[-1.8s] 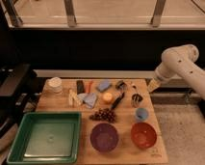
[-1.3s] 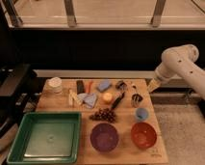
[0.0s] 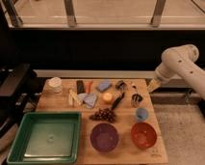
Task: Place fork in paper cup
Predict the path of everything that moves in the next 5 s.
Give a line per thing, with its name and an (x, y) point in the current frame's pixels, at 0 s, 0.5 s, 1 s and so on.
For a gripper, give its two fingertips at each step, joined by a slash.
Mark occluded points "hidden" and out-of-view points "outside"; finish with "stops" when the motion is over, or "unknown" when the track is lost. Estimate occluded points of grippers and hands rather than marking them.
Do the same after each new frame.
robot's right gripper: (150, 91)/(159, 77) (150, 91)/(159, 77) (145, 81)/(154, 69) (136, 81)/(145, 70) (135, 81)/(145, 71) (134, 83)/(144, 74) (133, 88)/(143, 79) (133, 90)/(144, 83) (134, 94)/(145, 88) (136, 95)/(140, 92) (138, 93)/(139, 93)

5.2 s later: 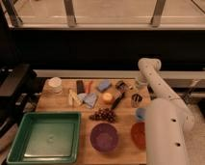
robot's right gripper: (137, 94)/(137, 93) (136, 93)/(137, 93) (138, 80)/(138, 79) (134, 70)/(135, 69) (129, 77)/(137, 70) (130, 85)/(141, 77) (129, 90)/(140, 82) (128, 93)/(139, 85) (127, 96)/(137, 87) (126, 97)/(136, 88) (128, 95)/(132, 91)

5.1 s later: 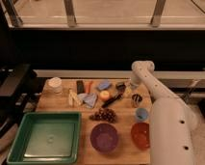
metal fork: (130, 90) (127, 91) (128, 92) (128, 86) (127, 74) (116, 67) (105, 67) (100, 68) (89, 67) (70, 66) (61, 65)
robot's right gripper: (129, 94)/(132, 91) (130, 93)/(131, 92) (130, 93)/(131, 93) (130, 90)/(131, 89) (130, 75)/(131, 75) (119, 68)/(120, 67) (104, 70)/(105, 69) (104, 70)/(105, 69) (95, 70)/(95, 69) (73, 67)/(73, 66) (64, 67)/(64, 66)

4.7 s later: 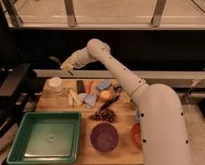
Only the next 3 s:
metal fork: (61, 65) (60, 65) (54, 66) (51, 68) (52, 71) (53, 73) (53, 76)
robot's right gripper: (65, 67)/(65, 66) (63, 67)/(64, 66) (60, 67)/(60, 66) (54, 69)/(54, 68) (55, 72)/(55, 71) (55, 72)/(55, 71) (56, 76)/(56, 75)

